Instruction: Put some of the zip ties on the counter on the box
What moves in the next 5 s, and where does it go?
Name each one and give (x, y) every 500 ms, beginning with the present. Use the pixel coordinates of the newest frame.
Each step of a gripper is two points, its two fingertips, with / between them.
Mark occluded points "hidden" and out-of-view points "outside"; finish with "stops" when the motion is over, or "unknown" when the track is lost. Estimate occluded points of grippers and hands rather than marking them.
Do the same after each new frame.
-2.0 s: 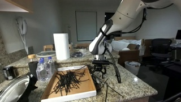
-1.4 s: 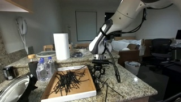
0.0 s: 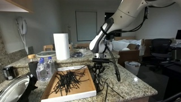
black zip tie: (99, 81) (100, 81) (100, 81) (102, 82) (102, 82) (102, 82) (102, 81) (102, 81) (102, 81) (103, 82) (103, 82)
gripper: (98, 77)/(96, 77) (102, 77)/(95, 77) (104, 79)/(96, 79) (101, 79)/(99, 79) (100, 80)/(99, 80) (103, 79)/(98, 79) (105, 78)/(96, 78) (105, 78)/(96, 78) (105, 78)/(96, 79) (102, 78)/(98, 79) (101, 79)/(101, 79)

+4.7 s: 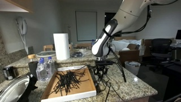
black zip tie: (103, 82) (103, 82) (101, 81) (99, 77) (90, 69) (82, 70) (80, 75) (82, 79) stops
gripper: (102, 78)/(99, 79) (101, 79)/(101, 79) (98, 76)/(98, 76) (96, 70)/(95, 70) (86, 61)/(86, 61) (75, 58)/(74, 59) (75, 64)/(68, 65) (77, 58)/(65, 58) (89, 56)/(78, 55) (104, 61)/(93, 60) (106, 70)/(101, 70)

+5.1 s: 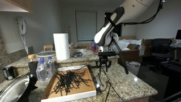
small bunch of black zip ties: (99, 79) (99, 79) (99, 79) (99, 79) (99, 79) (99, 79) (99, 79) (98, 76) (93, 70) (80, 69) (69, 70)
gripper: (107, 72)/(100, 72) (105, 73)/(96, 73) (105, 72)/(97, 73) (103, 74)/(97, 74) (103, 74)/(95, 74) (100, 73)/(97, 74) (99, 73)/(98, 73) (98, 72)/(98, 72) (95, 62)/(94, 62) (85, 57)/(84, 58) (71, 61)/(69, 61)

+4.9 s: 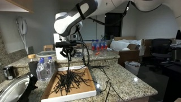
small bunch of black zip ties: (69, 68) (68, 80) stops
gripper: (71, 61)/(70, 61) (77, 59)/(72, 60) (82, 60)/(71, 62) (97, 63)/(85, 65) (104, 65)/(93, 66) (108, 68)/(97, 68) (109, 67)/(99, 68) (109, 65)/(100, 65) (110, 71)/(101, 72) (113, 79)/(103, 81) (111, 84)/(100, 86)

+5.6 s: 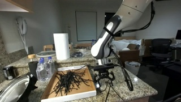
black zip tie: (108, 93) (108, 93) (108, 93) (107, 93) (107, 93) (106, 92) (104, 92) (103, 92) (102, 91) (101, 90) (92, 78)
black zip tie: (116, 92) (116, 92) (116, 92) (115, 92) (115, 92) (115, 92) (114, 92) (114, 92) (115, 88) (114, 86) (104, 75)
gripper: (112, 86)/(101, 87) (115, 86)/(103, 87) (110, 84)/(99, 82) (110, 85)/(99, 83) (107, 85)/(102, 84) (106, 86)/(105, 86) (107, 86)/(107, 86) (108, 83)/(106, 83) (108, 83)/(106, 83) (107, 82)/(107, 82) (100, 68)/(99, 68)

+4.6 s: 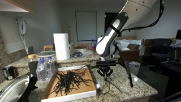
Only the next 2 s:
black zip tie: (101, 90) (90, 75) (78, 64) (72, 70) (71, 79)
black zip tie: (114, 86) (102, 73) (89, 62) (81, 70) (79, 80)
gripper: (106, 81)/(106, 81) (98, 64)/(97, 64) (85, 56)/(85, 56) (77, 61)/(74, 61) (76, 58)/(67, 57)

